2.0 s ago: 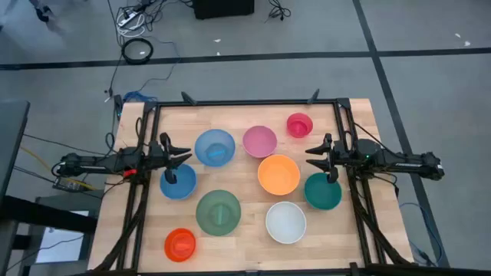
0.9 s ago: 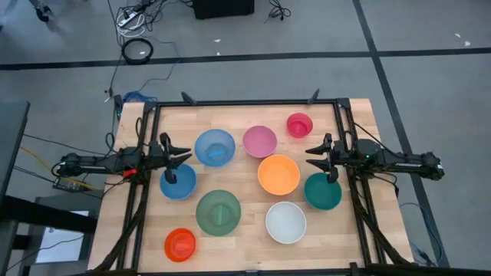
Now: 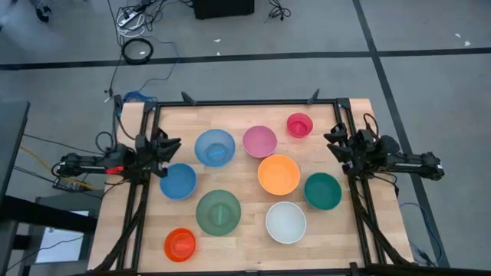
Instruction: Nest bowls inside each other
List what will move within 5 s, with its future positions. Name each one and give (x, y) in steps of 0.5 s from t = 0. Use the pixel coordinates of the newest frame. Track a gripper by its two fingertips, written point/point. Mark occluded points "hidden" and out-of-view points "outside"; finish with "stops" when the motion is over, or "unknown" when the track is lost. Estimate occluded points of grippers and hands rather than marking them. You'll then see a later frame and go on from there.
translucent green bowl: (218, 212) (218, 212) (218, 212) (218, 212) (218, 212) (218, 212) (218, 212) (218, 212) (220, 209) (228, 212) (226, 198)
robot's left gripper: (180, 140)/(180, 144) (176, 139)/(176, 144) (184, 137)/(185, 141) (197, 143)/(198, 147) (205, 136)/(207, 140) (204, 135)/(206, 139) (198, 141)/(200, 145) stops
robot's right gripper: (327, 144)/(325, 135) (321, 144)/(319, 136) (295, 145)/(296, 137) (283, 141)/(286, 134) (261, 170)/(263, 164) (241, 189)/(244, 181) (235, 198)/(238, 190) (235, 200)/(238, 192) (234, 200)/(237, 193) (234, 196)/(234, 195) (230, 186)/(230, 186)

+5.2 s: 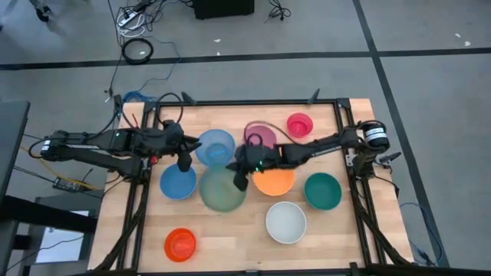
translucent green bowl: (222, 188) (218, 147) (216, 146) (215, 145) (215, 145) (215, 145) (217, 145) (218, 150) (219, 154) (219, 156) (219, 158)
translucent light blue bowl: (215, 148) (215, 148) (215, 148) (215, 148) (215, 148) (215, 148) (216, 148) (217, 152) (219, 156) stops
robot's right gripper: (226, 165)/(226, 165) (227, 124)/(227, 124) (222, 126)/(222, 126) (221, 132)/(224, 127) (219, 121)/(222, 116) (225, 128)/(228, 124) (230, 135)/(231, 133) (228, 137)/(228, 137) (227, 134)/(227, 134) (232, 142)/(232, 142) (235, 139)/(235, 139)

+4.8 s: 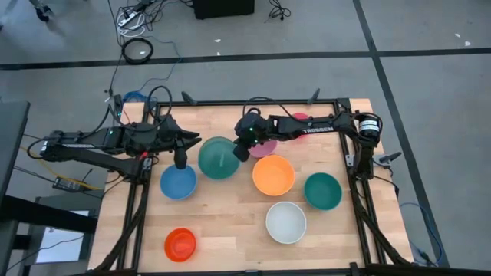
robot's left gripper: (200, 135)/(201, 139) (196, 139)/(198, 143) (213, 138)/(213, 143) (214, 136)/(215, 141) (213, 140)/(214, 144) (211, 143)/(211, 148) (228, 144)/(228, 149) (198, 146)/(199, 151) (183, 150)/(185, 154) (182, 155)/(184, 159) (181, 155)/(184, 159)
robot's right gripper: (234, 143)/(234, 143) (240, 124)/(240, 124) (257, 134)/(257, 134) (269, 146)/(269, 146) (269, 147)/(269, 147) (269, 147)/(269, 147) (290, 149)/(290, 149) (291, 162)/(293, 159) (286, 169)/(291, 165) (288, 167)/(291, 165) (283, 165)/(283, 165)

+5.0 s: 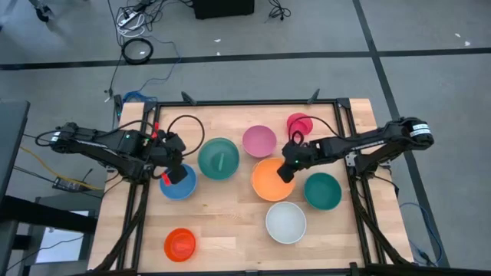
light orange bowl: (274, 179) (238, 168) (221, 156) stops
robot's left gripper: (181, 155)/(184, 159) (179, 154)/(182, 158) (164, 158)/(166, 162) (160, 167)/(162, 171) (161, 171)/(163, 175) (162, 172)/(166, 174) (162, 171)/(166, 173) (162, 171)/(165, 174) (161, 172)/(165, 174) (163, 173)/(163, 174) (165, 174)/(165, 175)
robot's right gripper: (283, 165)/(283, 165) (246, 150)/(246, 150) (231, 139)/(231, 139) (231, 141)/(235, 136) (239, 140)/(242, 134) (239, 146)/(242, 139) stops

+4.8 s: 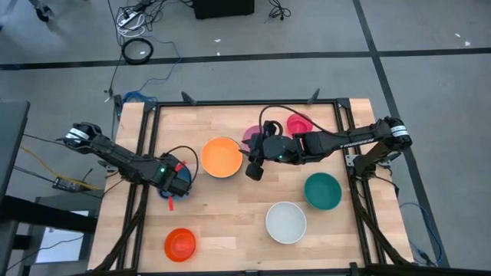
solid blue bowl: (174, 182) (185, 189) (193, 195) (196, 198) (201, 193) (208, 179) (216, 164) (219, 158) stops
robot's left gripper: (163, 173)/(163, 174) (176, 181)/(178, 183) (179, 184)/(182, 187) (182, 187)/(184, 189) (189, 170)/(189, 170) (199, 140)/(199, 140) (204, 144)/(205, 144) (207, 143)/(210, 146) (208, 138)/(212, 142) (187, 140)/(191, 145) (183, 155)/(185, 160)
robot's right gripper: (240, 150)/(242, 143) (240, 150)/(242, 143) (240, 150)/(242, 143) (240, 151)/(242, 144) (241, 152)/(243, 145) (247, 157)/(249, 150) (259, 151)/(262, 144) (260, 150)/(263, 144) (265, 142)/(269, 136) (257, 159)/(260, 151) (261, 159)/(263, 151)

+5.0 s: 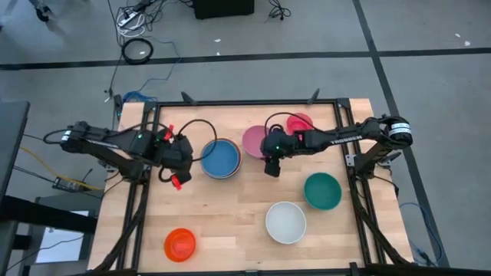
mauve pink bowl: (259, 142) (259, 142) (258, 140) (250, 139) (228, 148) (219, 158) stops
robot's right gripper: (261, 159)/(263, 151) (266, 159)/(267, 151) (266, 153)/(266, 152) (248, 155)/(248, 155) (226, 169)/(226, 169) (227, 178)/(227, 172) (222, 171)/(223, 164) (225, 178)/(225, 171) (232, 178)/(233, 173) (296, 162)/(298, 157) (316, 178)/(318, 172)

